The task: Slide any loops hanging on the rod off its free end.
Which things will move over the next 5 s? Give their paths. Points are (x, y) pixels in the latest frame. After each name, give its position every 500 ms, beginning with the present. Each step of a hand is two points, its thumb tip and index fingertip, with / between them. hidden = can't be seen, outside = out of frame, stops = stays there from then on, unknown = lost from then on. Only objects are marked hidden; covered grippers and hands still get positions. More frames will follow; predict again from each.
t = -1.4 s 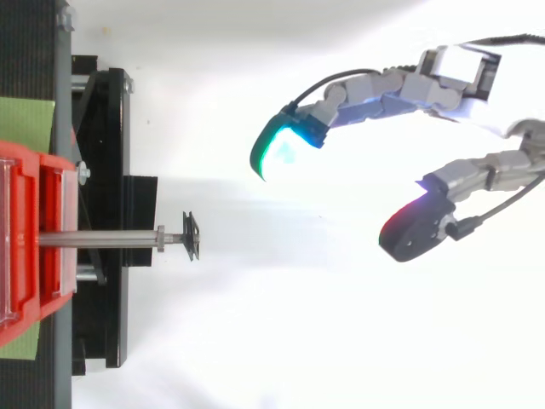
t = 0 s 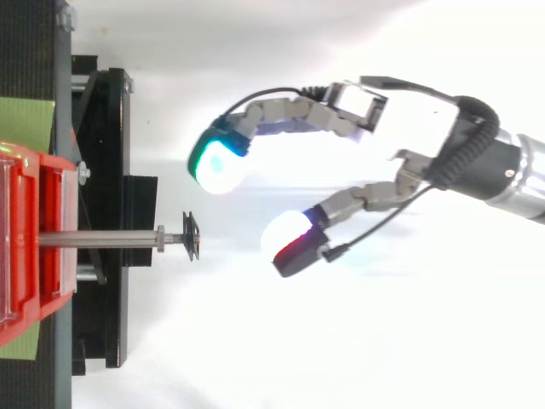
robot hand with glowing fingertips: (269, 258)/(213, 191) (247, 269)/(190, 204) (224, 280)/(167, 217) (202, 291)/(144, 230) (200, 289)/(150, 234) (206, 280)/(160, 236) (208, 279)/(164, 236) (209, 280)/(173, 245) (203, 269)/(174, 246) (202, 260)/(179, 248) (210, 251)/(189, 244)

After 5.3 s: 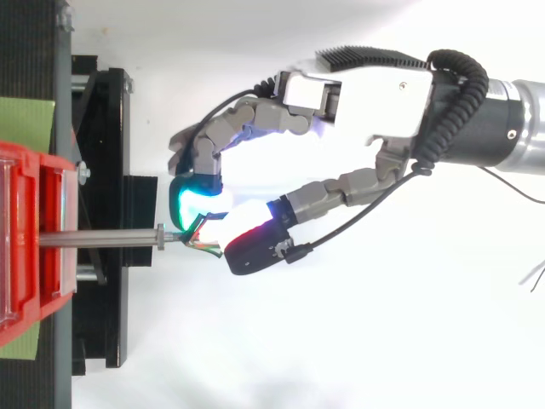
black rectangular loop: (207, 235) (230, 228) (253, 221) (263, 212) (269, 202) (272, 203) (274, 203) (276, 204) (279, 206) stops
black rectangular loop: (200, 233) (221, 226) (243, 218) (251, 209) (256, 200) (261, 197) (264, 197) (266, 200) (267, 201) stops
black rectangular loop: (210, 233) (233, 227) (255, 221) (264, 212) (270, 202) (272, 201) (272, 202) (274, 202) (275, 204) stops
robot hand with glowing fingertips: (221, 247)/(200, 237) (242, 246)/(225, 234) (262, 245)/(250, 231) (268, 233)/(260, 224) (270, 218)/(266, 215) (272, 219)/(267, 214) (272, 220)/(268, 215) (273, 226)/(269, 217) (275, 232)/(269, 219) (270, 222)/(267, 221) (274, 234)/(267, 222)

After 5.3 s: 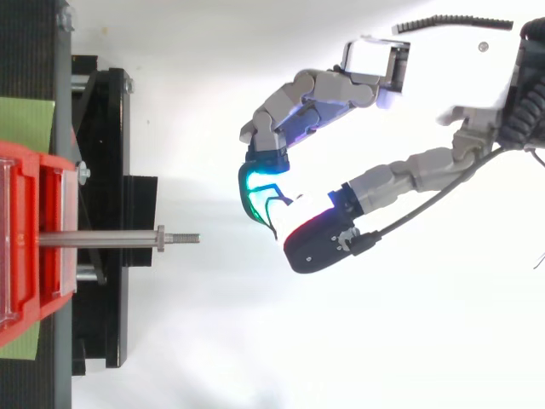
black rectangular loop: (284, 215) (276, 219) (276, 223) (274, 221) (275, 222) (276, 221) (276, 220) (278, 218) (282, 220) (286, 222) (290, 226)
robot hand with glowing fingertips: (279, 242)/(267, 222) (273, 228)/(266, 222) (271, 234)/(266, 223) (273, 242)/(265, 224) (271, 241)/(264, 226) (270, 238)/(265, 226) (267, 235)/(265, 225) (265, 228)/(269, 223) (268, 228)/(271, 220) (265, 220)/(272, 218) (263, 216)/(272, 218)

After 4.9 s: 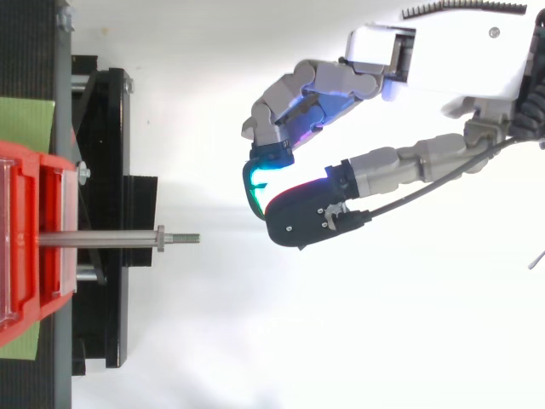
black rectangular loop: (290, 225) (290, 228) (274, 188) (267, 171) stops
black rectangular loop: (263, 202) (264, 204) (280, 196) (291, 189) (291, 190) (288, 192) (283, 195) stops
black rectangular loop: (272, 205) (272, 208) (288, 200) (298, 194) (300, 198) (299, 198) (301, 202) stops
robot hand with glowing fingertips: (263, 216)/(272, 217) (263, 220)/(272, 220) (278, 213)/(287, 211) (292, 210)/(298, 201) (295, 216)/(299, 203) (291, 212)/(298, 205) (294, 220)/(296, 205) (291, 215)/(297, 206) (289, 215)/(296, 207) (290, 218)/(297, 208) (291, 221)/(297, 209)

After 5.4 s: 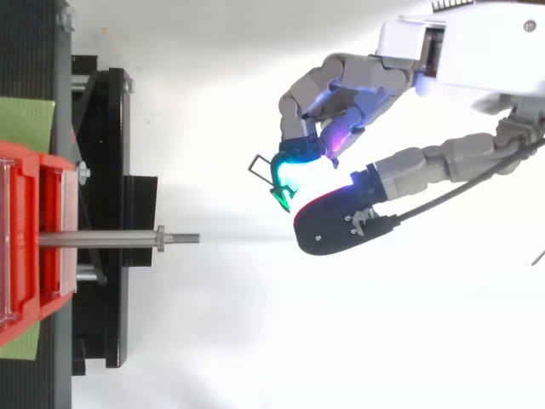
black rectangular loop: (303, 205) (302, 205) (301, 204) (303, 206) (303, 207) (302, 208) (301, 208) (301, 208) (302, 210) (302, 210) (314, 220)

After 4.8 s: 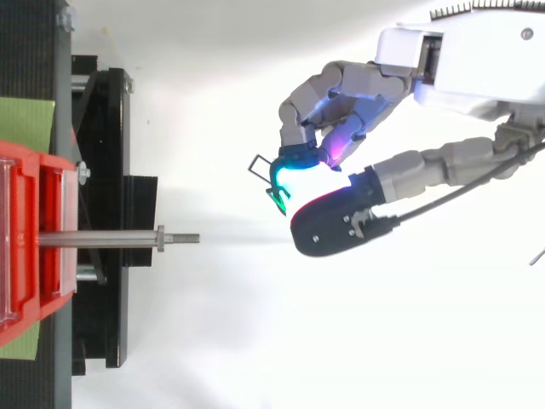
black rectangular loop: (280, 200) (281, 199) (280, 198) (284, 197) (302, 192) (359, 129) (309, 115) (267, 148) (225, 197) stops
black rectangular loop: (304, 212) (328, 232) hidden hidden hidden hidden hidden hidden hidden hidden hidden
robot hand with glowing fingertips: (288, 225)/(295, 215) (280, 202)/(295, 214) (284, 212)/(295, 214) (287, 214)/(298, 213) (305, 216)/(318, 209) (356, 159)/(375, 148) (307, 146)/(328, 135) (294, 151)/(307, 142) (294, 158)/(302, 149) (295, 165)/(301, 153) (293, 184)/(295, 169)

